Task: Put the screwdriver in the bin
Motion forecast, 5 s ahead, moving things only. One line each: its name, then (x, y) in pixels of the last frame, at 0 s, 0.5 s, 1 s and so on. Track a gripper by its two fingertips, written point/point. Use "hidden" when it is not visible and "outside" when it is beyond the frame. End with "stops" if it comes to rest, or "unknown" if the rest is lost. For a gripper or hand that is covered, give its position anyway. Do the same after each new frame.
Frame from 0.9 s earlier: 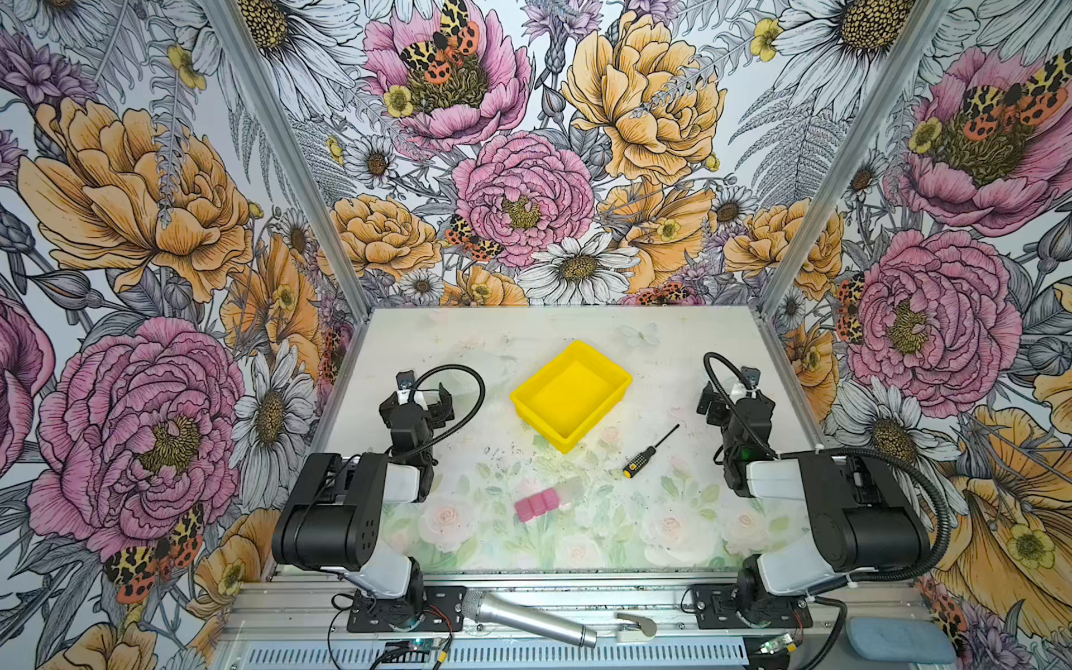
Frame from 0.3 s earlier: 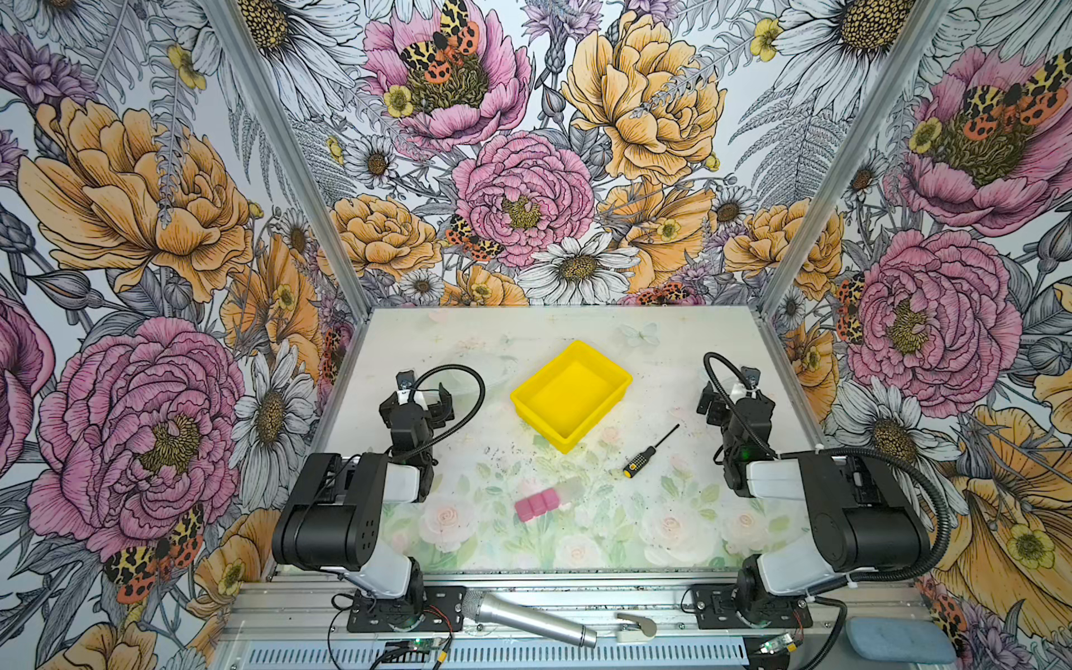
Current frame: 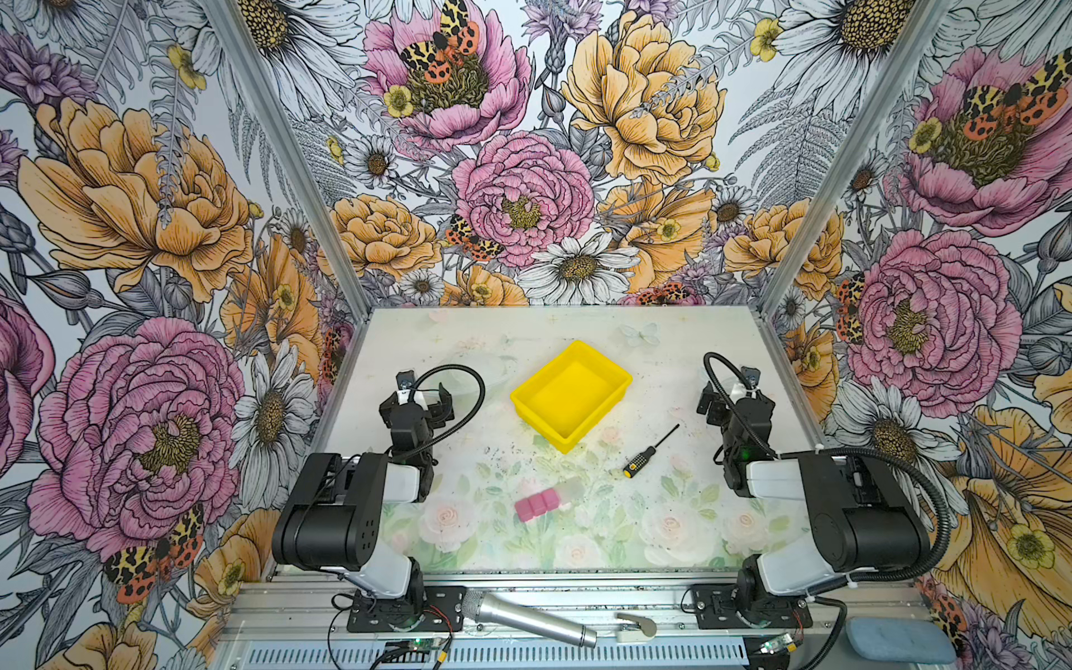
black and yellow screwdriver: (650, 452) (650, 452) (650, 452) (650, 452) (650, 452) (650, 452) (650, 452) (650, 452) (654, 456) (656, 448) (631, 403)
left gripper: (390, 412)/(447, 405) (389, 412)/(447, 405) (378, 398)/(439, 390) (390, 398)/(448, 393) (438, 404)/(491, 407) (504, 419)/(544, 434) (531, 435)/(564, 459) (530, 435)/(563, 459) (527, 433)/(560, 455) (526, 432)/(559, 454) (509, 426)/(546, 444)
right gripper: (703, 407)/(752, 412) (703, 407)/(752, 412) (713, 391)/(763, 400) (682, 411)/(725, 430) (651, 427)/(688, 452) (630, 437)/(663, 464) (626, 446)/(657, 471) (635, 454)/(650, 466) (640, 460)/(651, 468) (643, 451)/(653, 460) (617, 407)/(627, 414)

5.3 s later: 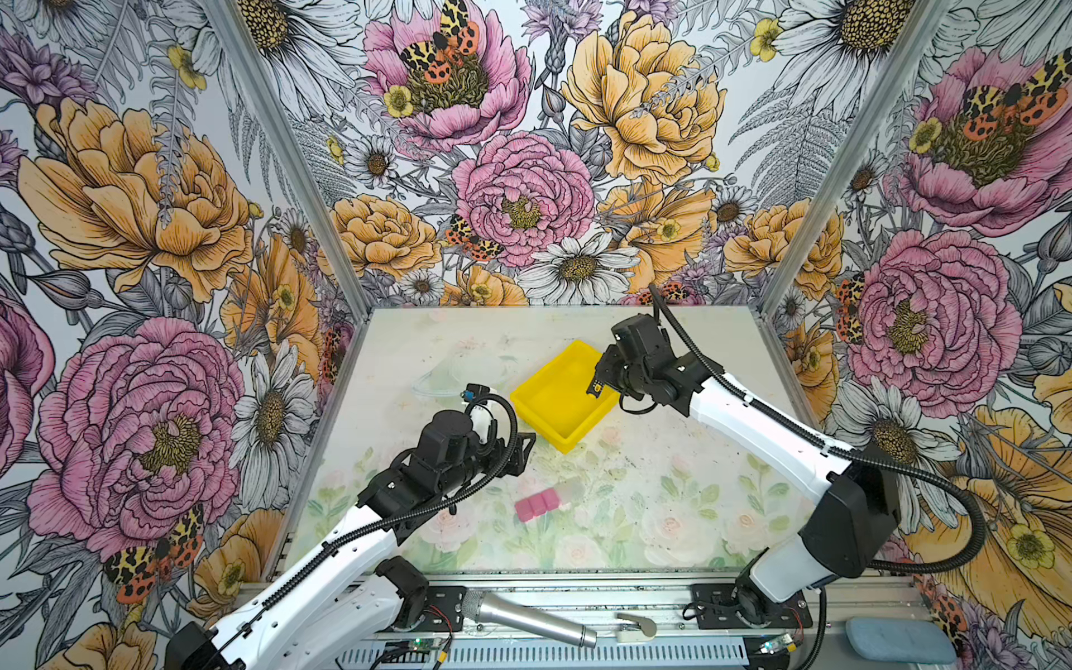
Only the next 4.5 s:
black and yellow screwdriver: (611, 370) (581, 372) (573, 380) (569, 383) (565, 385) stops
left gripper: (496, 422)/(536, 437) (469, 419)/(516, 427) (484, 421)/(528, 433) (491, 422)/(533, 435) (474, 419)/(519, 429) (444, 414)/(494, 417) (391, 409)/(448, 406) (379, 404)/(438, 396) (383, 403)/(441, 396) (390, 409)/(449, 402)
right gripper: (598, 375)/(608, 382) (566, 377)/(576, 384) (559, 385)/(569, 391) (555, 388)/(566, 395) (557, 380)/(576, 392) (561, 363)/(595, 385) (630, 366)/(669, 387) (698, 385)/(743, 399) (710, 403)/(760, 410) (701, 407)/(751, 412)

